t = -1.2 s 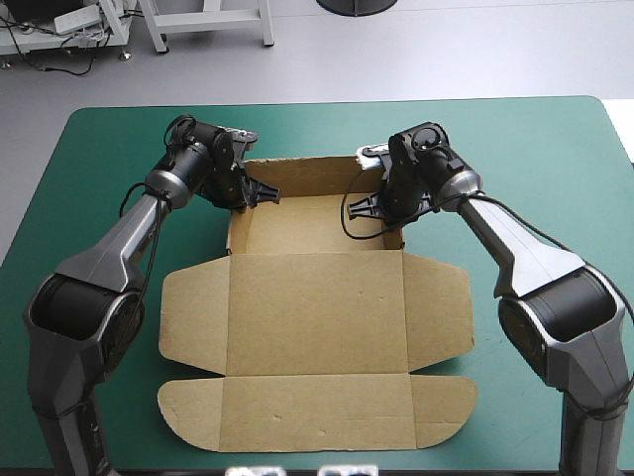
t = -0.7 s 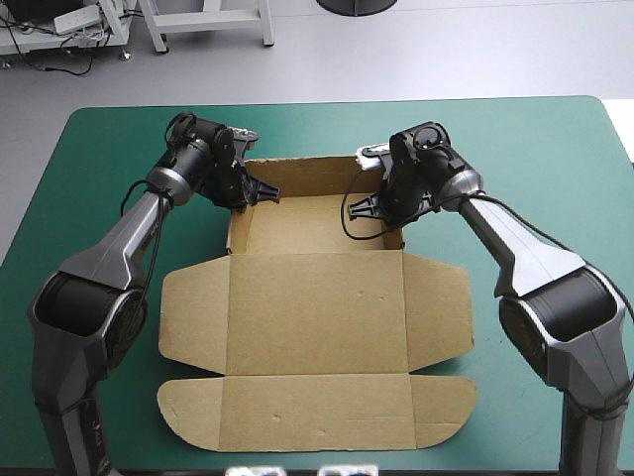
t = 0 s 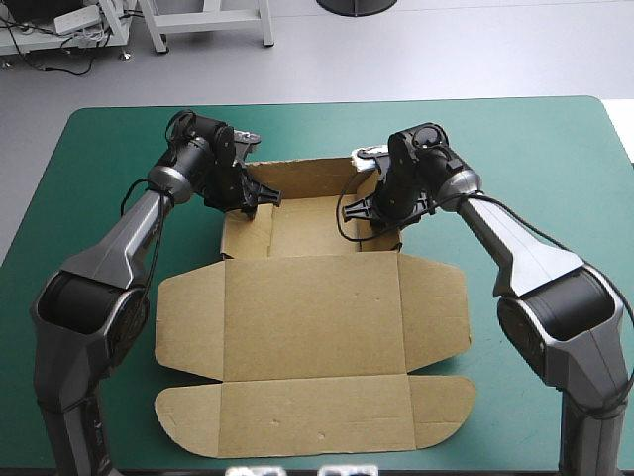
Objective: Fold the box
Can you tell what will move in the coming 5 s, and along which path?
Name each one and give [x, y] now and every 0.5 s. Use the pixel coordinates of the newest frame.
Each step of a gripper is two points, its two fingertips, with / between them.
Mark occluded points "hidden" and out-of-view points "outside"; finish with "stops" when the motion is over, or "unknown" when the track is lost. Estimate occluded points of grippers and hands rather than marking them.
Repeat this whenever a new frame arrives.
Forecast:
brown cardboard box: [314, 310] [314, 310] [314, 310] [314, 310] [314, 310] [314, 310] [314, 310] [314, 310] [327, 313] [402, 281] [478, 243]
left gripper: [229, 214]/[252, 218] [224, 210]/[259, 215] [219, 198]/[255, 204] [205, 179]/[232, 192] [186, 200]/[208, 240] [170, 253]/[193, 315] [168, 270]/[191, 336] stops
right gripper: [376, 232]/[401, 227] [369, 232]/[404, 225] [374, 206]/[408, 200] [376, 189]/[406, 182] [376, 210]/[405, 192] [379, 235]/[409, 210] [374, 225]/[404, 207] [373, 219]/[406, 209] [388, 215]/[405, 212] [473, 190]/[481, 189] [571, 174]/[579, 175]

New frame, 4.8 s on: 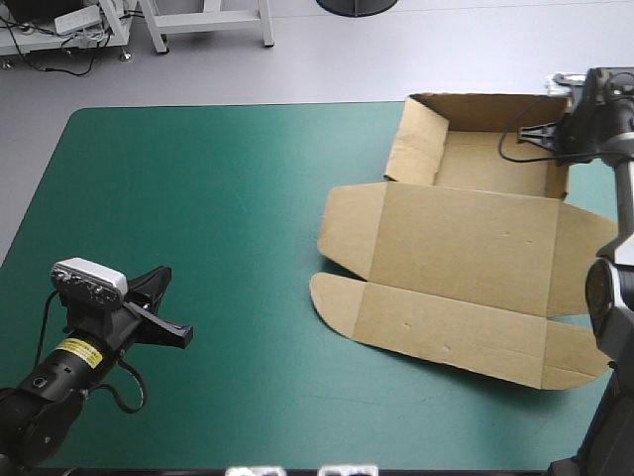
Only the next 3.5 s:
brown cardboard box: [468, 241] [491, 244] [508, 246] stops
left gripper: [168, 268]/[191, 333] [168, 268]/[191, 333] [168, 269]/[191, 334] [168, 270]/[191, 335] [168, 271]/[191, 338] [161, 297]/[183, 372] [156, 318]/[177, 398] [156, 322]/[175, 404]
right gripper: [557, 165]/[565, 165] [588, 186]/[596, 187] [605, 201]/[629, 205] [590, 177]/[625, 180] [514, 145]/[543, 141] [471, 278]/[488, 240] [440, 380]/[447, 317] [443, 387]/[450, 323]

